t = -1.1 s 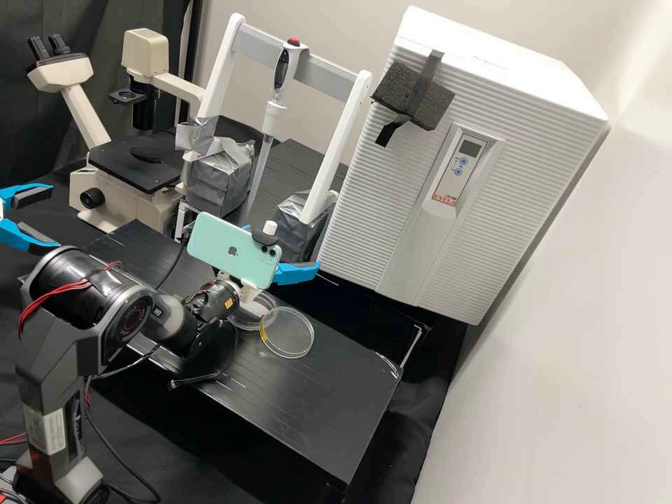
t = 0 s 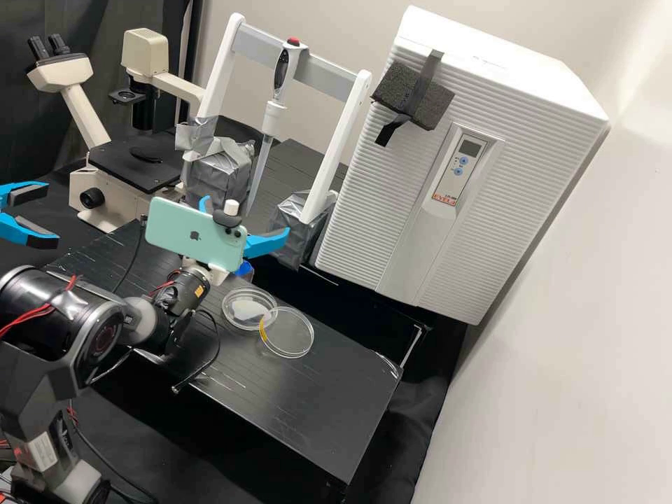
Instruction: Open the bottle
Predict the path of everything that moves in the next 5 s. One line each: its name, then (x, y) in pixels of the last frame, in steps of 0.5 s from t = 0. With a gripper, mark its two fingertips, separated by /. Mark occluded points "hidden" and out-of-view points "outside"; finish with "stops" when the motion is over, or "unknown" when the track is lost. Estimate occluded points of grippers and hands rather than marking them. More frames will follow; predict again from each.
white bottle cap: hidden (234, 247) (234, 247) (234, 247) (234, 247) (234, 247) (235, 247) (237, 247) (238, 245) (239, 237) (231, 229)
robot's right gripper: (288, 233)/(201, 197) (273, 248)/(188, 219) (250, 240)/(227, 232) (251, 240)/(228, 232) (252, 241)/(229, 232) (255, 242)/(232, 233) (256, 237)/(233, 229) (250, 225)/(226, 216) (216, 246)/(190, 238) (213, 260)/(187, 251) (224, 262)/(200, 253)

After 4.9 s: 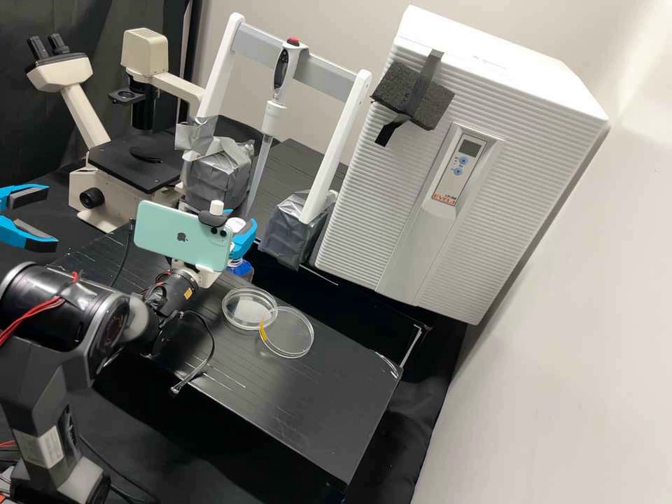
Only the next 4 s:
white bottle cap: (235, 227) (214, 238) (197, 258) (196, 265) (199, 267) (205, 267) stops
robot's left gripper: (41, 242)/(34, 190) (41, 241)/(34, 188) (40, 240)/(34, 187) (41, 241)/(35, 188) (41, 242)/(35, 187) (40, 242)/(33, 188) (40, 232)/(26, 181) (40, 228)/(24, 177) (39, 234)/(24, 179)
robot's right gripper: (252, 221)/(228, 212) (220, 239)/(194, 231) (213, 260)/(187, 251) (220, 263)/(196, 254) (225, 263)/(201, 253) (253, 282)/(166, 249) (252, 281)/(165, 250) (248, 256)/(155, 225) (242, 246)/(145, 216)

